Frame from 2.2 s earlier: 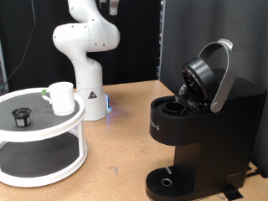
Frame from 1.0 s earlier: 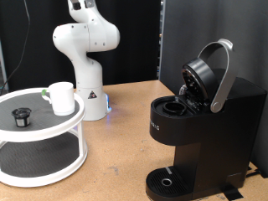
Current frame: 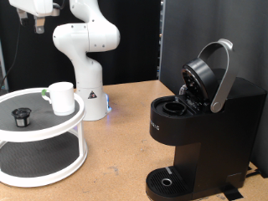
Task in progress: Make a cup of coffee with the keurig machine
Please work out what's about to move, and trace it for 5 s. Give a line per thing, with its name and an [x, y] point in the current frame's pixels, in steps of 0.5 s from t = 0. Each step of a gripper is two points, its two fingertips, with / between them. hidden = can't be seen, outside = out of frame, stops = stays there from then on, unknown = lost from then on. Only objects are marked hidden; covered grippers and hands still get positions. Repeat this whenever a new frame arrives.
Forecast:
white robot gripper: [40, 33]/[25, 25] [32, 37]/[18, 28] [18, 48]/[7, 38] [12, 59]/[5, 47] [8, 61]/[3, 49] [7, 63]/[5, 51] [11, 70]/[8, 58] [21, 85]/[17, 72] [21, 98]/[19, 85] [20, 106]/[19, 93] [20, 114]/[19, 100]

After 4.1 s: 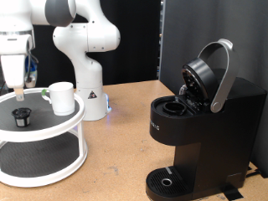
black coffee pod: [22, 117] [22, 117] [22, 117] [22, 117] [21, 117] [21, 98] [22, 83] [47, 80] [66, 78] [88, 75] [111, 73]
white robot gripper: [20, 100]/[18, 87] [20, 108]/[19, 94] [20, 115]/[20, 101] [19, 122]/[20, 108] [19, 120]/[21, 112] [18, 100]/[19, 93] [19, 85]/[21, 79] [43, 82]/[45, 76] [62, 80]/[64, 74] [86, 77]/[85, 71] [111, 74]/[108, 69]

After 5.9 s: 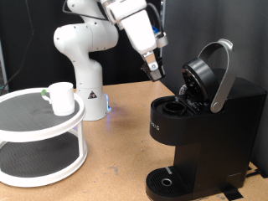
black coffee pod: [154, 70] [159, 74] [164, 78] [169, 85] [172, 94] [173, 100] [174, 103] [174, 106] stops
white robot gripper: [155, 70]/[150, 65] [160, 74]/[155, 69] [165, 79]/[160, 74] [171, 86]/[165, 80] [175, 96]/[169, 90] [176, 102]/[169, 95] [175, 103]/[167, 95] [174, 104]/[165, 94] [166, 94]/[157, 85] [157, 79]/[147, 71] [159, 74]/[147, 66]

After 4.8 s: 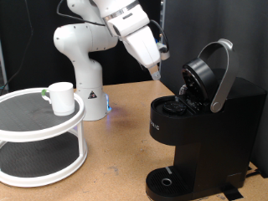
white robot gripper: [157, 80]/[147, 72] [162, 65]/[148, 57] [166, 55]/[151, 47] [170, 46]/[155, 39] [176, 39]/[160, 34] [191, 37]/[173, 32] [216, 35]/[193, 31] [235, 31]/[211, 28] [244, 34]/[227, 32] [239, 40]/[235, 40] [236, 44]/[233, 44]

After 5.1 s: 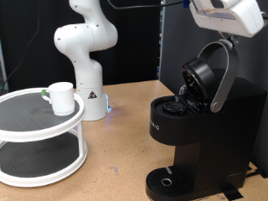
black Keurig lid with silver handle: [209, 76] [207, 76] [202, 77] [195, 80] [189, 87] [186, 92] [185, 96] [184, 97] [184, 98] stops
white robot gripper: [235, 45]/[232, 44] [229, 43]/[226, 42] [217, 43]/[213, 42] [200, 46]/[196, 46] [182, 58]/[178, 57] [174, 73]/[169, 72] [172, 88]/[168, 87] [169, 91]/[166, 90] [166, 92]/[163, 90] [162, 91]/[158, 90] [153, 91]/[149, 90]

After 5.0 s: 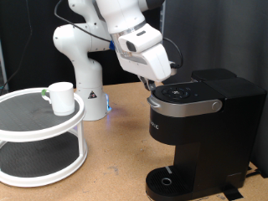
white robot gripper: [153, 91]/[149, 90] [158, 75]/[155, 74] [159, 53]/[155, 52] [153, 55]/[150, 54] [132, 49]/[129, 48] [118, 50]/[115, 49] [104, 53]/[101, 51] [96, 48]/[93, 47] [97, 49]/[94, 47] [95, 49]/[93, 48] [95, 44]/[93, 42]

